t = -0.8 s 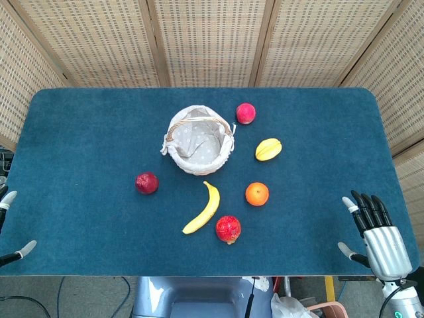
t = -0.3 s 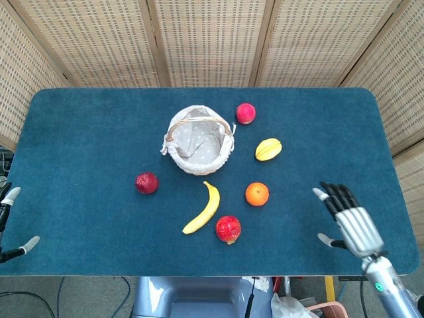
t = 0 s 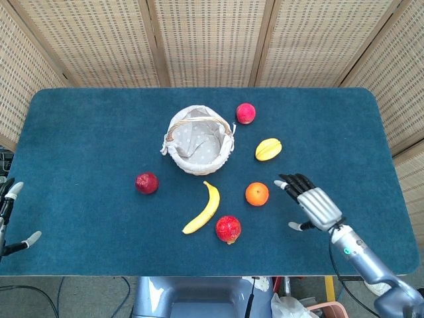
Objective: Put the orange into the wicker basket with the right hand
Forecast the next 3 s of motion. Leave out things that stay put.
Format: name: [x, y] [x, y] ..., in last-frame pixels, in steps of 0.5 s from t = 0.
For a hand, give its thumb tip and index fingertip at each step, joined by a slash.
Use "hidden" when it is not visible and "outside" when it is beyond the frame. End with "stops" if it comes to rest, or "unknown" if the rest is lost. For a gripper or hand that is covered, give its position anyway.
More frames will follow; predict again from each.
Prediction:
orange: [257, 194] [257, 194] [251, 183] [223, 154] [211, 150] [208, 140] [206, 150]
left robot hand: [40, 233]/[22, 184] [39, 229]/[20, 180] [39, 227]/[20, 178] [37, 223]/[18, 174] [36, 221]/[15, 172] [34, 221]/[14, 172] [38, 227]/[18, 177]
right robot hand: [290, 224]/[276, 182] [268, 214]/[250, 180] [253, 199]/[240, 171] [226, 170]/[215, 138] [212, 163]/[204, 129] [213, 164]/[201, 127] [270, 196]/[261, 153]

